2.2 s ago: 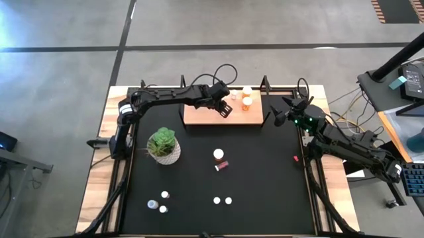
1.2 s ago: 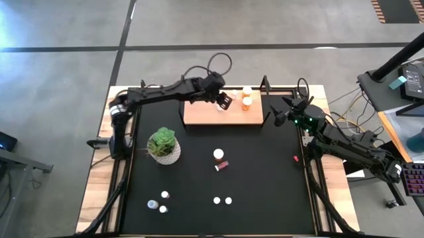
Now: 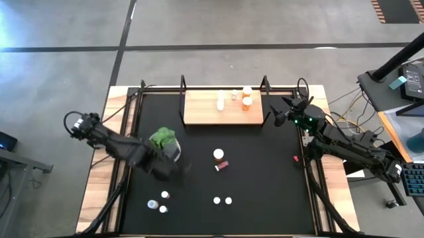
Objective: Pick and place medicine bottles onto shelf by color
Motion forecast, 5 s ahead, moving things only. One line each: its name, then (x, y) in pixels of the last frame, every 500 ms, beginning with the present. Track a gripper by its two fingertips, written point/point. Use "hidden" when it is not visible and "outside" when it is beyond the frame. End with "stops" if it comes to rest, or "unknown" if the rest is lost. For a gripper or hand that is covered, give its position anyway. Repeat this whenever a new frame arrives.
small white-capped bottle with blue label: (163, 209) hidden hidden hidden hidden hidden hidden (187, 179) (198, 159) hidden hidden
left gripper: (179, 181)/(189, 168) (162, 216)/(175, 209) (159, 217)/(172, 210) (159, 214)/(171, 207) (159, 213)/(169, 206) (160, 212)/(167, 207) (167, 205)/(174, 200) (184, 181)/(191, 177) (196, 152)/(203, 149) (199, 130)/(207, 129) (198, 111)/(205, 112)

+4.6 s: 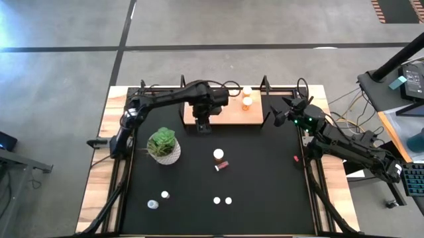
left gripper: (200, 126)/(207, 126) (198, 107)/(205, 108) (197, 98)/(204, 100) (198, 97)/(205, 100) (199, 98)/(206, 100) (200, 98)/(206, 100) stops

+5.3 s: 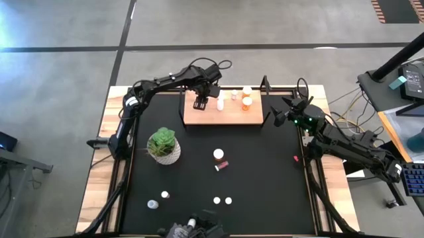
left gripper: (201, 97)/(210, 100) (200, 96)/(211, 99) (204, 99)/(215, 99) (211, 114)/(222, 111) (215, 134)/(227, 131) (206, 164)/(218, 159) (192, 188)/(202, 180) (180, 192)/(189, 185) (169, 195)/(177, 189) (167, 195)/(174, 189) (179, 188)/(186, 183)

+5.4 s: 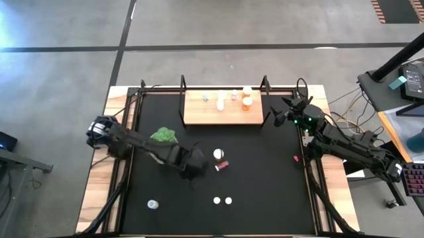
left gripper: (189, 183)/(195, 178) (201, 163)/(207, 158) (208, 144)/(214, 140) (215, 137)/(221, 133) (214, 137)/(220, 133) (213, 137)/(219, 134) (212, 137)/(220, 133) (212, 138)/(221, 133) (212, 133)/(222, 127) (216, 124)/(226, 117) (221, 116)/(230, 109)

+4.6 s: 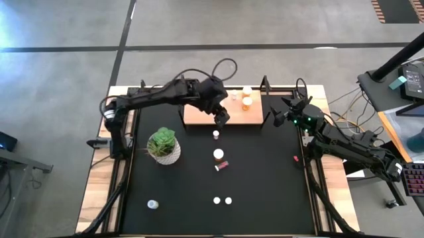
left gripper: (217, 122)/(227, 114) (221, 116)/(230, 109) (221, 116)/(230, 109) (222, 115)/(231, 107) (222, 113)/(231, 106) (222, 102)/(228, 104) (220, 102)/(222, 103) (219, 112)/(215, 103) (215, 118)/(212, 109) (201, 118)/(196, 109) (192, 118)/(187, 111)
right gripper: (270, 106)/(281, 97) (270, 106)/(281, 97) (271, 106)/(282, 97) (274, 107)/(285, 93) (279, 100)/(293, 86) (286, 97)/(294, 85) (281, 100)/(281, 88) (266, 104)/(262, 91) (244, 106)/(241, 94) (228, 116)/(228, 106) (221, 123)/(222, 113)

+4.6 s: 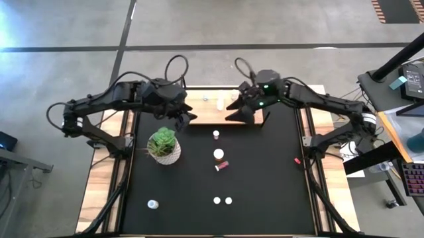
left gripper: (197, 117)/(193, 108) (190, 119)/(186, 111) (184, 116)/(181, 111) (182, 119)/(180, 111) (182, 119)/(180, 111) (182, 119)/(180, 111) (182, 119)/(181, 111) (185, 121)/(185, 113) (186, 119)/(186, 111) (185, 113)/(185, 106) (184, 110)/(184, 103)
right gripper: (225, 119)/(226, 108) (220, 125)/(221, 114) (214, 137)/(218, 123) (213, 139)/(220, 129) (213, 139)/(220, 131) (213, 138)/(219, 132) (214, 137)/(219, 132) (216, 132)/(222, 128) (220, 125)/(226, 121) (227, 115)/(232, 111) (230, 109)/(235, 105)

